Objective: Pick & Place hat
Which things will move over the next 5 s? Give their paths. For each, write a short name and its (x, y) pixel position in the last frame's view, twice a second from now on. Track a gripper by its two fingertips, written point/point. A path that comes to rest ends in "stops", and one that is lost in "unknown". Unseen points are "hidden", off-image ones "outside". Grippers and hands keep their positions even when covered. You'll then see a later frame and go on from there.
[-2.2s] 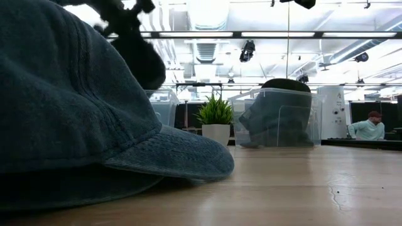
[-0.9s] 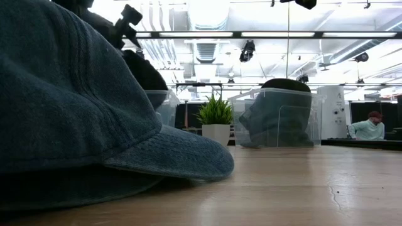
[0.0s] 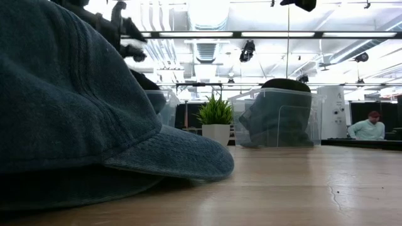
robot's left gripper: (147, 44)/(146, 32) outside outside outside outside outside (25, 1)/outside (6, 17)/(39, 4) outside outside outside
robot's right gripper: outside/(281, 4) outside/(281, 9) outside/(283, 10) outside/(286, 10) outside/(286, 10) outside/(286, 10) outside/(287, 18) (287, 9)/(288, 27) stops

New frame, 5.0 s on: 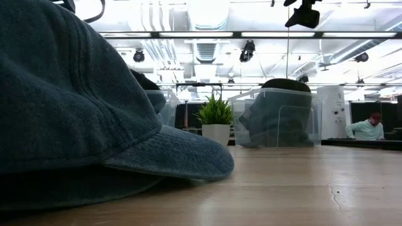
blue denim baseball cap: (85, 99) (87, 99) (95, 100) (108, 94) (129, 78) (141, 52) (149, 19) (154, 5) (151, 18) (149, 40) (150, 60)
blue denim baseball cap: (45, 131) (46, 131) (49, 131) (50, 131) (48, 132) (44, 130) (39, 128) stops
robot's left gripper: outside outside/(39, 37) (3, 71)/(49, 55) (58, 85)/(85, 67) (126, 23)/(126, 22) outside outside outside outside (145, 1)/(145, 1) (150, 26)/(150, 26)

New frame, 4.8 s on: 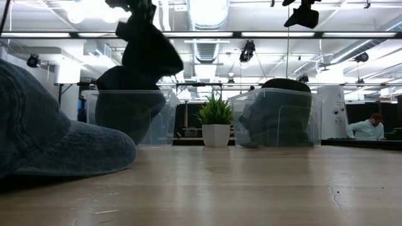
dark baseball cap: (129, 90) (133, 98) (133, 100) (131, 99) (124, 97) (121, 104) (120, 112) stops
blue denim baseball cap: (150, 53) (150, 71) (144, 71) (137, 64) (130, 54) (132, 59) (140, 62) (146, 51) (152, 56) (156, 65) (150, 75)
robot's left gripper: (147, 15)/(147, 15) (145, 40)/(145, 40) (134, 44)/(134, 44) (125, 29)/(125, 29) (118, 14)/(118, 14) (128, 23)/(128, 23) (140, 29)/(140, 29) (143, 6)/(143, 6) (157, 26)/(157, 26) (150, 27)/(150, 27) (146, 37)/(146, 37)

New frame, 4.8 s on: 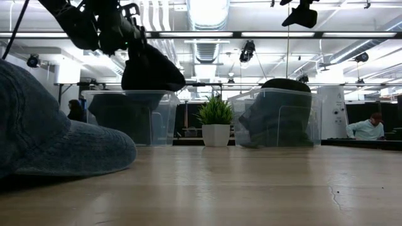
blue denim baseball cap: (151, 75) (150, 75) (145, 77) (140, 87) (138, 91) (136, 95) stops
robot's left gripper: (146, 37)/(146, 37) (143, 38)/(143, 38) (136, 41)/(136, 41) (131, 51)/(131, 51) (123, 59)/(123, 59) (126, 69)/(126, 69) (117, 70)/(125, 65) (109, 65)/(119, 57) (121, 28)/(125, 13) (73, 11)/outside outside
robot's right gripper: (282, 6)/(283, 24) (281, 6)/(283, 24) (281, 6)/(283, 24) (282, 6)/(283, 24) (281, 6)/(283, 24) (281, 6)/(283, 24) (281, 6)/(283, 25) (282, 6)/(283, 24) (282, 6)/(283, 24) (282, 7)/(282, 25) (284, 19)/(284, 37)

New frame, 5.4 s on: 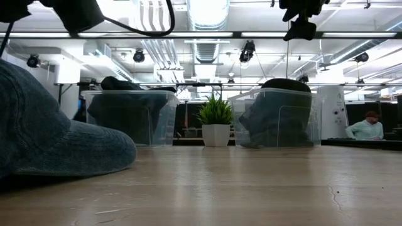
blue denim baseball cap: (135, 97) (135, 97) (135, 97) (135, 97) (135, 97) (135, 97) (135, 97) (135, 99) (135, 101) (134, 104) (133, 108)
blue denim baseball cap: (36, 127) (36, 127) (48, 99) (59, 72) (137, 14) (152, 7) (149, 41) (144, 64) (139, 75) (137, 85) (132, 97)
robot's left gripper: outside outside/(11, 18) outside (5, 19)/(6, 19) outside outside (144, 12)/(144, 12) (145, 38)/(145, 38) (131, 58)/(131, 58) (145, 71)/(145, 71) (137, 84)/(137, 84)

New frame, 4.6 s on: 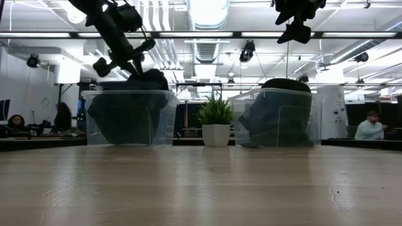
blue denim baseball cap: (137, 87) (131, 100) (129, 105) (131, 103) (132, 100) stops
robot's left gripper: (147, 71)/(147, 71) (137, 88)/(137, 88) (137, 102)/(138, 102) (139, 96)/(149, 92) (142, 80)/(153, 74) (142, 64)/(153, 55) (137, 14)/(142, 2) outside outside outside outside
robot's right gripper: (277, 24)/(278, 41) (277, 24)/(278, 41) (276, 24)/(278, 41) (276, 24)/(278, 41) (276, 24)/(278, 42) (276, 24)/(278, 42) (285, 16)/(287, 35) outside/(302, 13) outside/(308, 11) outside/(306, 16) outside/(306, 16)

